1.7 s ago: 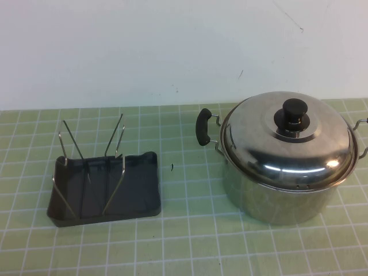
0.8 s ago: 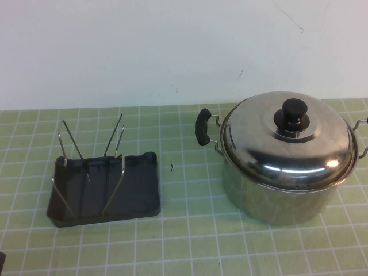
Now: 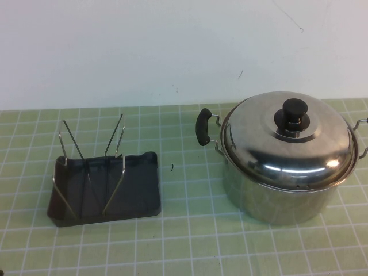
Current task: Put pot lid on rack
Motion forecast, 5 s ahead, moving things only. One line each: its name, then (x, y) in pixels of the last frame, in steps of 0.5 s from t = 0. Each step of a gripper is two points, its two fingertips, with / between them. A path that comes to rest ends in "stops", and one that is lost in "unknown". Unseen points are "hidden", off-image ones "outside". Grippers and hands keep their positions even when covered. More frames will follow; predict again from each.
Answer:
robot's right gripper: outside outside outside outside outside outside outside outside outside (303, 84)/(321, 78) (271, 106)/(304, 97)

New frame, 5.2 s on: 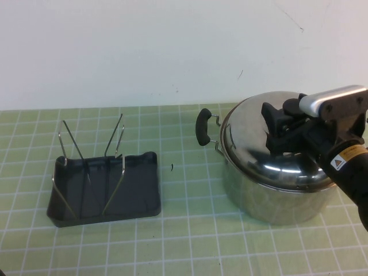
steel pot lid with black knob: (289, 140) (294, 117) (299, 95) (298, 93) (288, 109) (280, 111) (275, 105) (258, 93) (239, 83) (232, 72) (187, 65)
robot's left gripper: outside outside outside (7, 269)/(7, 269) outside (115, 152)/(131, 146) (169, 125)/(181, 120) (213, 94)/(233, 91) (250, 79)/(255, 78) (231, 67)/(237, 68) (184, 49)/(191, 50)
robot's right gripper: (268, 108)/(299, 100) (266, 85)/(284, 79) (293, 34)/(317, 14) (297, 46)/(321, 25) (275, 78)/(294, 55) (274, 75)/(293, 50) (282, 60)/(301, 35) (282, 61)/(299, 35) (281, 64)/(297, 39) (274, 74)/(299, 38) (279, 73)/(306, 35)

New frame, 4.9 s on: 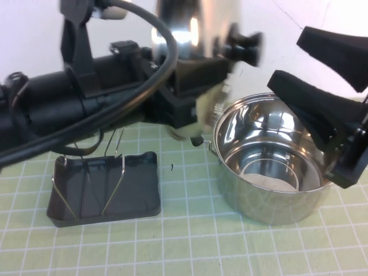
steel pot lid with black knob: (202, 57) (124, 96) (108, 119) (102, 130) (96, 140) (93, 150) stops
robot's left gripper: (205, 53)/(211, 54) (142, 105)/(149, 107) (133, 125)/(140, 126) (132, 133)/(138, 134) (124, 135)/(135, 137) (97, 123)/(117, 127) (18, 179)/(18, 179) outside stops
robot's right gripper: (274, 75)/(301, 38) (290, 75)/(319, 41) (290, 77)/(319, 43) (292, 82)/(321, 51) (292, 82)/(321, 51) (308, 73)/(339, 41) outside outside outside outside outside

